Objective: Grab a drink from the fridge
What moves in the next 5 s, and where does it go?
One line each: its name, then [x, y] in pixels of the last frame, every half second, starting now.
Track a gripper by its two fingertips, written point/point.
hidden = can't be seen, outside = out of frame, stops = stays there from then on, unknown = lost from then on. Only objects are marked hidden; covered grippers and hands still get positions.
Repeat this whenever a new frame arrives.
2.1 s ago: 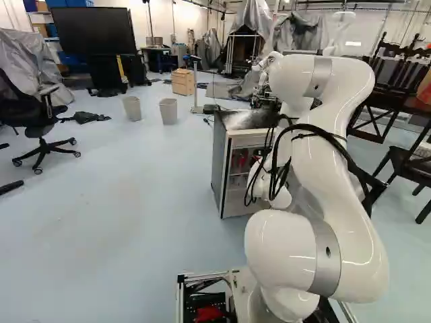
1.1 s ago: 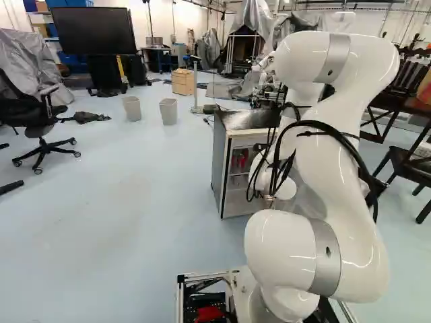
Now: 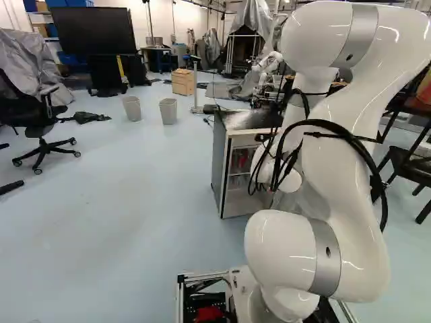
red soda can: hidden hidden [261, 143] [262, 137] [262, 132] [262, 127] [261, 123] [260, 120] [258, 119] stops
robot gripper: [253, 151]/[265, 151] [254, 147]/[266, 147] [255, 143]/[267, 143] [256, 136]/[268, 136] [256, 131]/[268, 131] [256, 126]/[268, 126] [255, 122]/[267, 122] [254, 119]/[266, 119] [252, 118]/[264, 118] [250, 119]/[262, 119] [248, 119]/[260, 119]

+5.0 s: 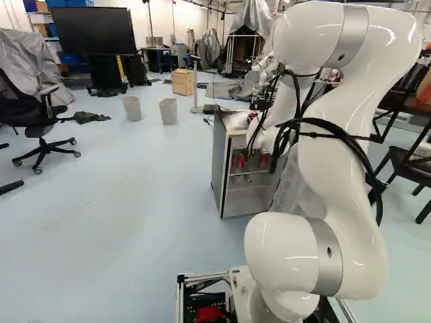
robot gripper: [249, 119]/[260, 119] [248, 119]/[260, 119] [247, 119]/[261, 119] [242, 117]/[268, 117] [243, 115]/[270, 116] [247, 115]/[276, 115] [259, 115]/[288, 116] [275, 115]/[304, 117] [289, 116]/[319, 119] [302, 116]/[331, 122] [316, 118]/[344, 128]

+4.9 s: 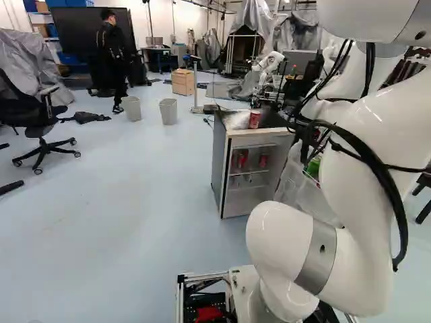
black mini fridge door: [317, 194] [317, 194] [317, 194] [317, 194] [317, 194] [317, 194] [317, 194] [314, 194] [308, 195] [297, 196] [285, 196]
green soda can: [313, 167] [313, 167] [313, 167] [313, 167] [313, 167] [313, 167] [313, 167] [311, 167] [304, 166] [295, 164] [286, 162]
red soda can: [325, 180] [325, 180] [325, 180] [325, 180] [325, 180] [325, 180] [325, 180] [322, 179] [312, 178] [298, 176] [284, 173]
robot gripper: [314, 118]/[342, 127] [325, 120]/[353, 132] [336, 123]/[363, 138] [346, 132]/[373, 150] [353, 144]/[380, 164] [355, 156]/[382, 177] [353, 164]/[380, 186] [346, 170]/[373, 192] [336, 173]/[363, 196] [321, 174]/[345, 197] [309, 175]/[333, 198]

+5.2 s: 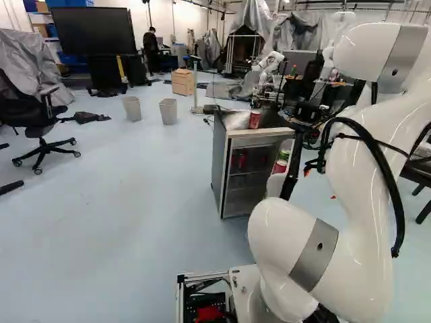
black mini fridge door: [280, 196] [272, 193] [267, 192] [266, 191] [265, 190] [265, 190] [265, 190] [264, 190] [260, 187] [258, 183] [257, 181]
green soda can: [283, 161] [278, 158] [275, 155] [274, 155] [273, 154] [273, 154] [273, 154] [273, 154] hidden hidden hidden
red soda can: [279, 171] [271, 167] [266, 164] [264, 162] [264, 161] [264, 161] [264, 161] [264, 161] hidden hidden hidden
robot gripper: [305, 176]/[331, 198] [303, 177]/[330, 199] [302, 179]/[331, 200] [300, 177]/[329, 196] [297, 173]/[326, 190] [291, 170]/[321, 184] [282, 167]/[314, 178] [270, 165]/[303, 173] [258, 162]/[291, 167] [253, 156]/[285, 160] [253, 150]/[284, 152]

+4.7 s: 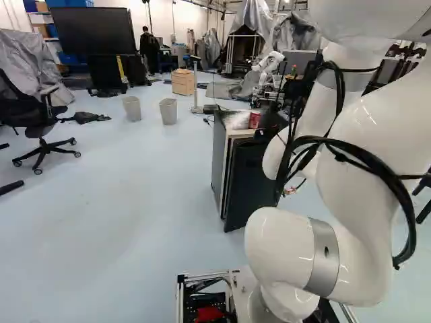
robot gripper: [253, 153]/[284, 156] [253, 148]/[284, 150] [252, 144]/[282, 146] [251, 142]/[281, 143] [251, 141]/[280, 142] [251, 139]/[279, 140] [250, 140]/[279, 140] [243, 144]/[274, 144] [242, 135]/[273, 136] [242, 127]/[272, 128] [242, 122]/[271, 122]

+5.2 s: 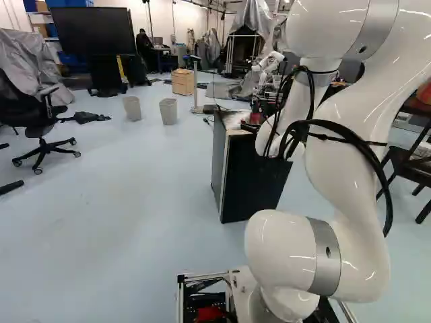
red soda can: [255, 120] [255, 120] [255, 120] [255, 120] [254, 120] [254, 118] [254, 113] [253, 112] [250, 113] [246, 118] [242, 121]
robot gripper: [242, 120]/[270, 121] [242, 118]/[269, 119] [242, 117]/[269, 117] [243, 117]/[267, 117] [245, 117]/[264, 118] [248, 117]/[260, 117] [248, 113]/[260, 113] [247, 111]/[259, 111] [244, 113]/[257, 113] [240, 117]/[252, 117] [236, 120]/[249, 120]

